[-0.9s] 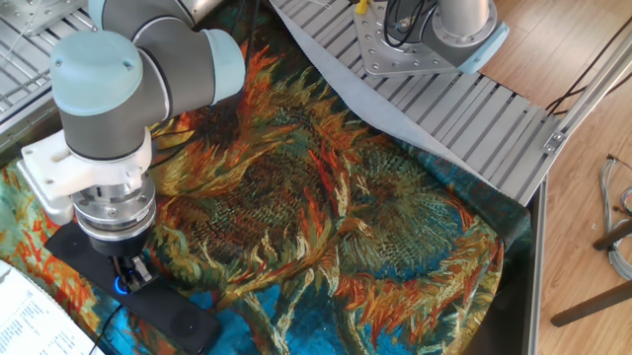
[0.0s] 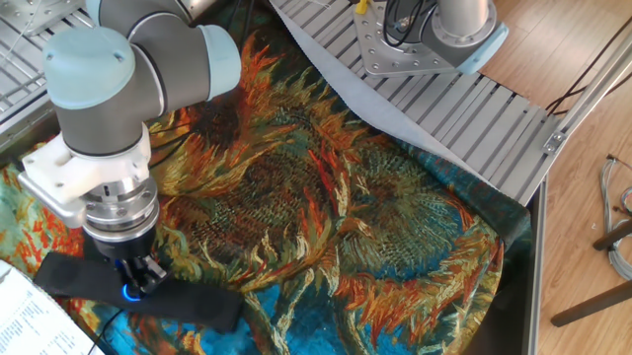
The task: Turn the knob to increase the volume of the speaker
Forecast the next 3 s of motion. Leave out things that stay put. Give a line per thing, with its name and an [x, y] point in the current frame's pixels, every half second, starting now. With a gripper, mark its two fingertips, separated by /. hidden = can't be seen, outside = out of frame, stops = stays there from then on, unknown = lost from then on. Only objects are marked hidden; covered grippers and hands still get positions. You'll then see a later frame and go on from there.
gripper: [147, 294]/[130, 280] [149, 293]/[131, 280] [149, 289]/[131, 277] [151, 282]/[133, 270] [151, 277]/[134, 266] stops

